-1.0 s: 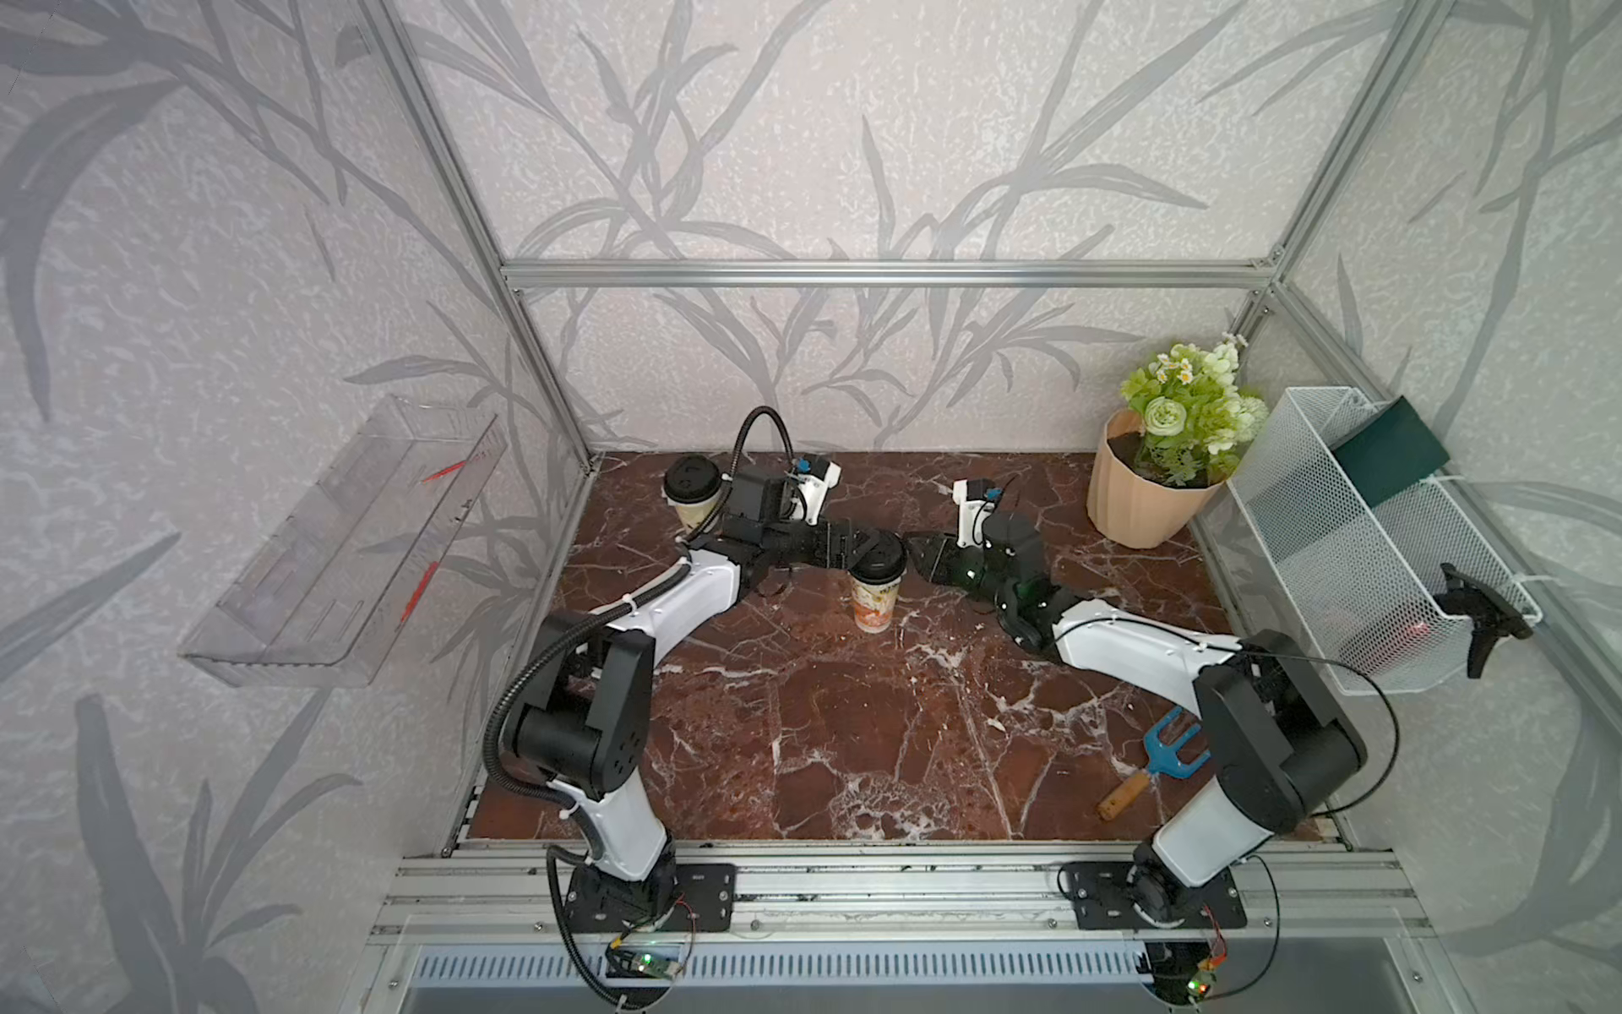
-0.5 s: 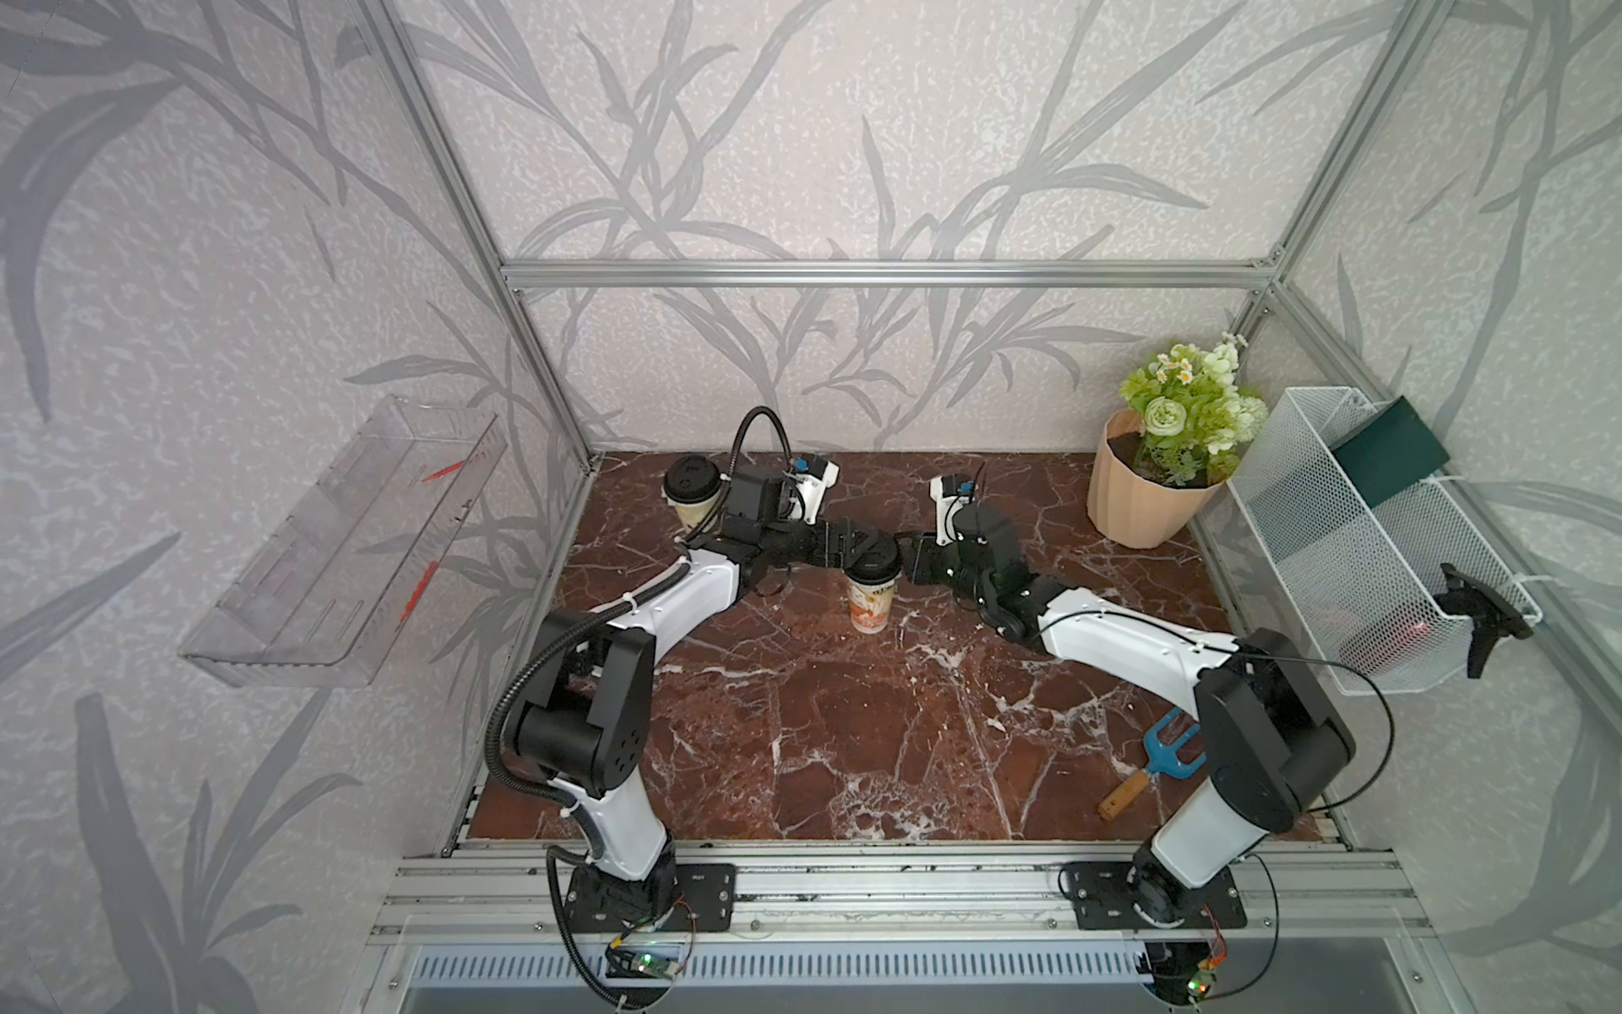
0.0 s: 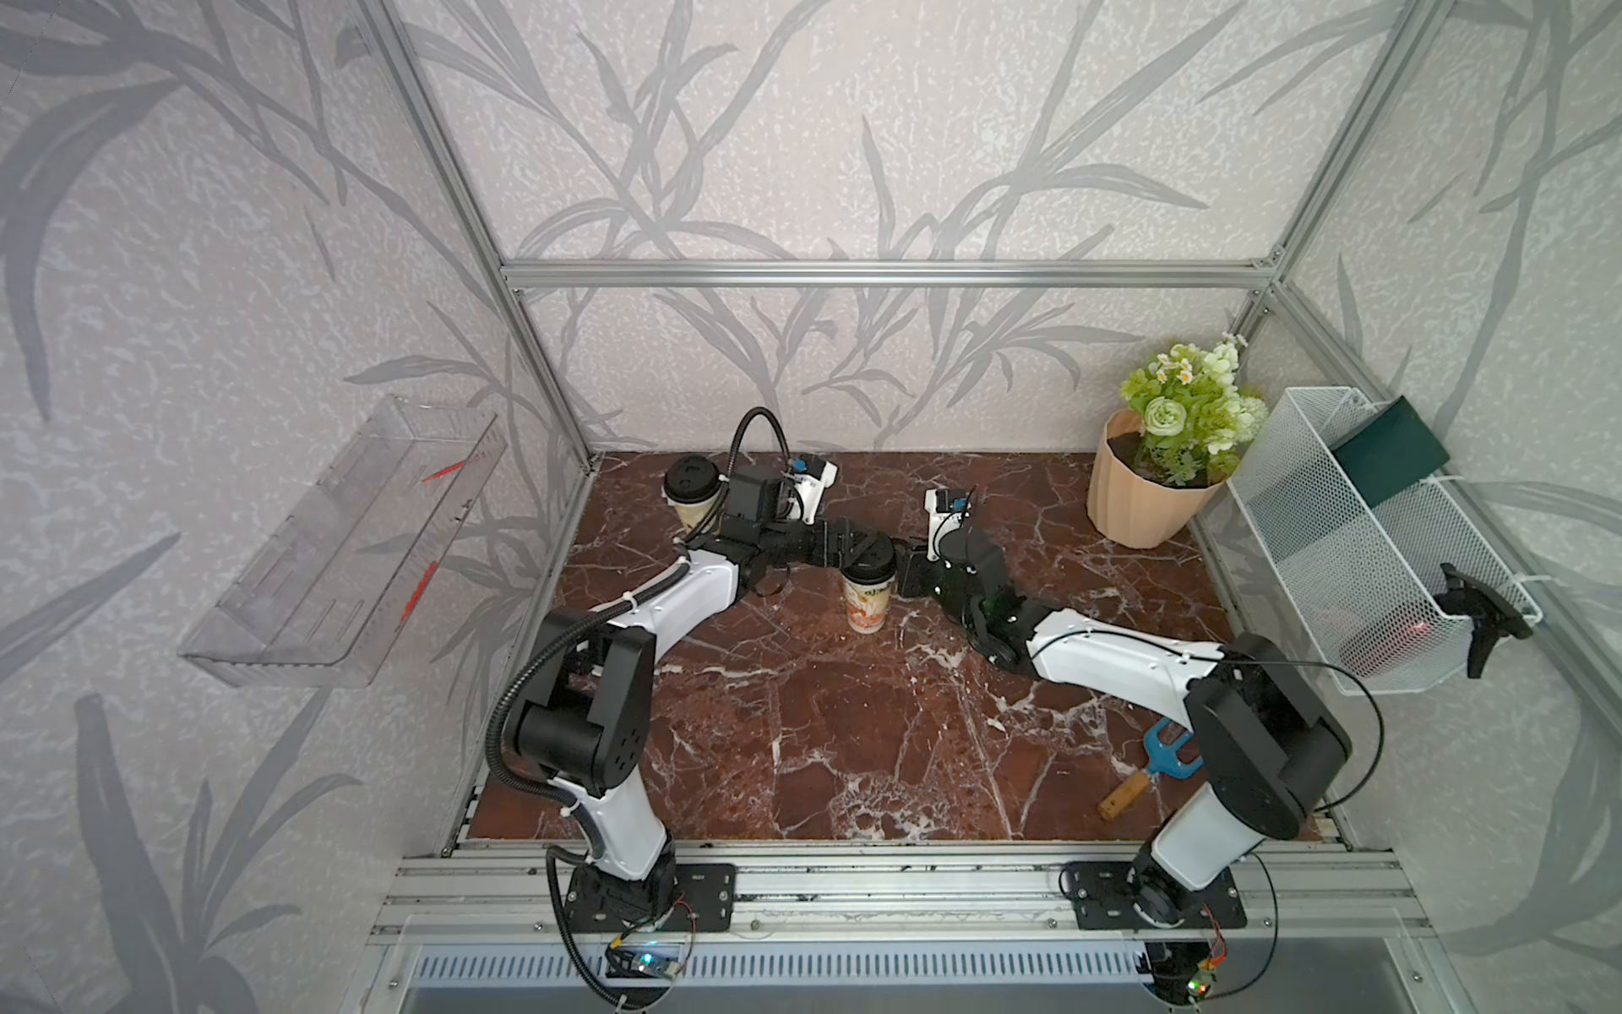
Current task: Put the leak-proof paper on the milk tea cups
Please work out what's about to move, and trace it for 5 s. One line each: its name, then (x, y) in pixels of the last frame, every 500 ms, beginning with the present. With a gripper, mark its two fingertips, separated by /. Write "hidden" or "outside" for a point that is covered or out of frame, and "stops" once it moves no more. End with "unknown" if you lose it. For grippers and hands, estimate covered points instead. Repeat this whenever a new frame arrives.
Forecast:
robot's right gripper: (889, 550)/(905, 549) (869, 676)/(885, 672) (878, 591)/(895, 586) (874, 547)/(889, 545) (874, 527)/(888, 526) (871, 529)/(884, 528) (870, 533)/(882, 532) (871, 540)/(882, 539) (872, 556)/(885, 552) (894, 549)/(914, 545) (895, 555)/(917, 551)

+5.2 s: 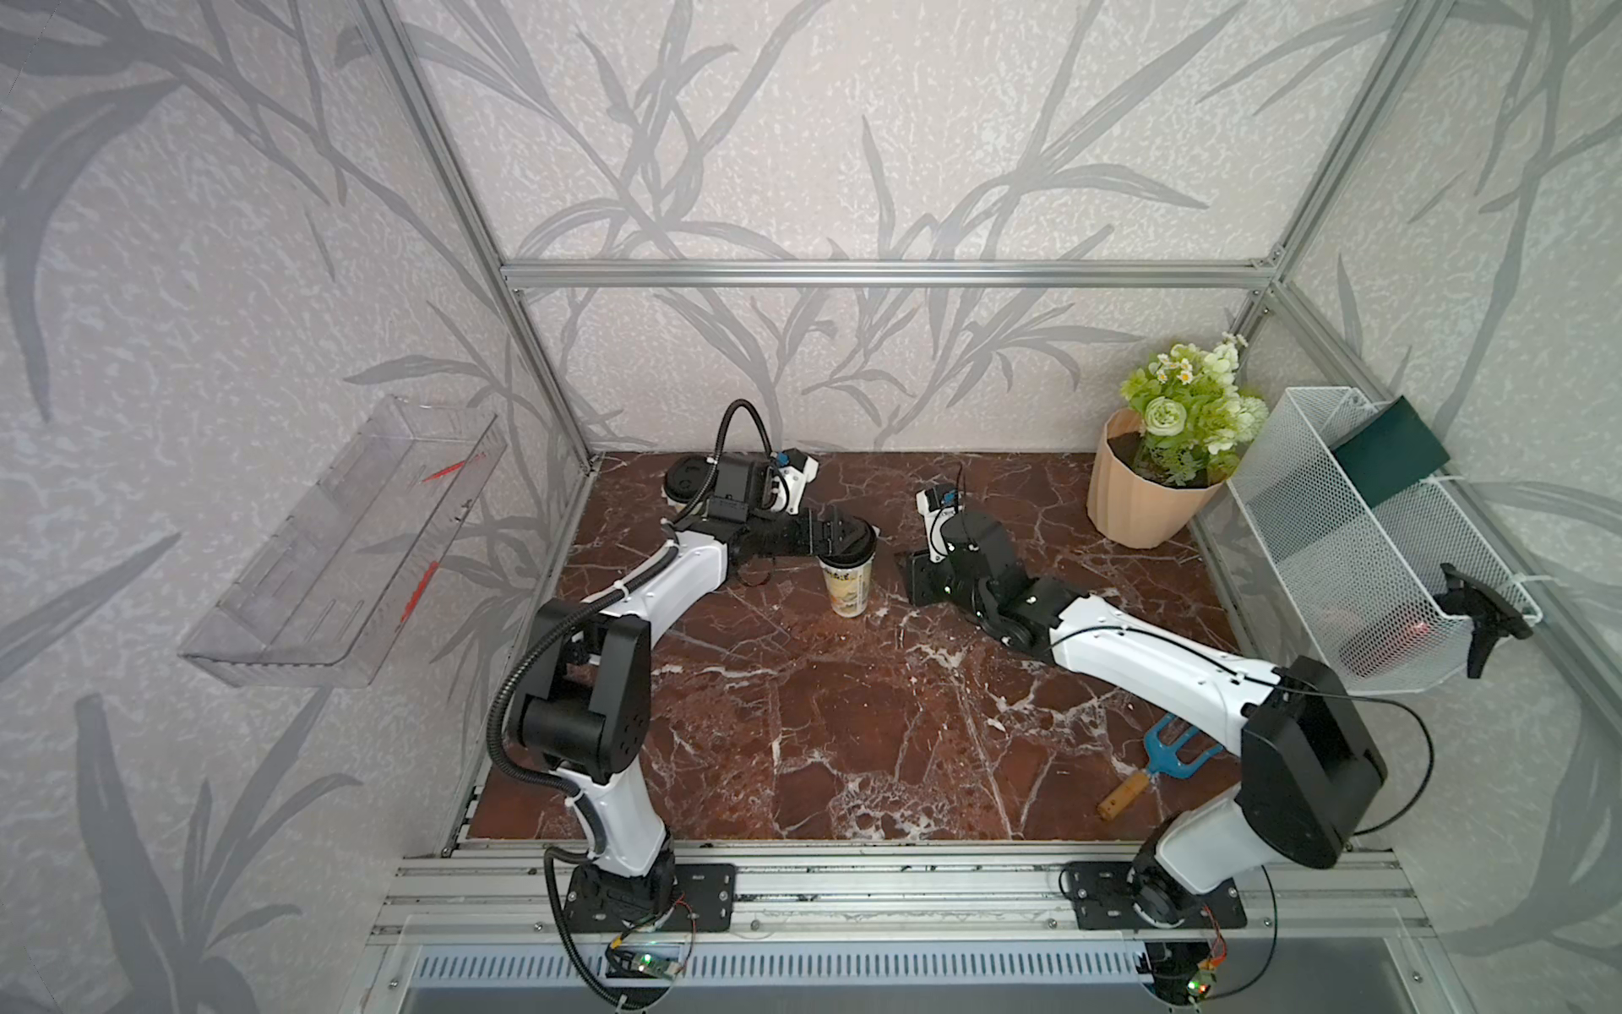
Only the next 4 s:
robot's left gripper: (819, 531)/(859, 528) (805, 527)/(848, 522) (806, 528)/(847, 522) (808, 528)/(849, 522) (799, 518)/(842, 513) (682, 582)/(746, 573) (632, 635)/(698, 623) (629, 606)/(690, 593) (629, 601)/(691, 587)
robot's right gripper: (896, 556)/(918, 551) (897, 558)/(921, 553) (898, 560)/(923, 556) (897, 561)/(923, 557) (906, 566)/(934, 561) (981, 579)/(1047, 569) (1054, 627)/(1121, 623) (1058, 593)/(1122, 594) (1045, 586)/(1107, 582)

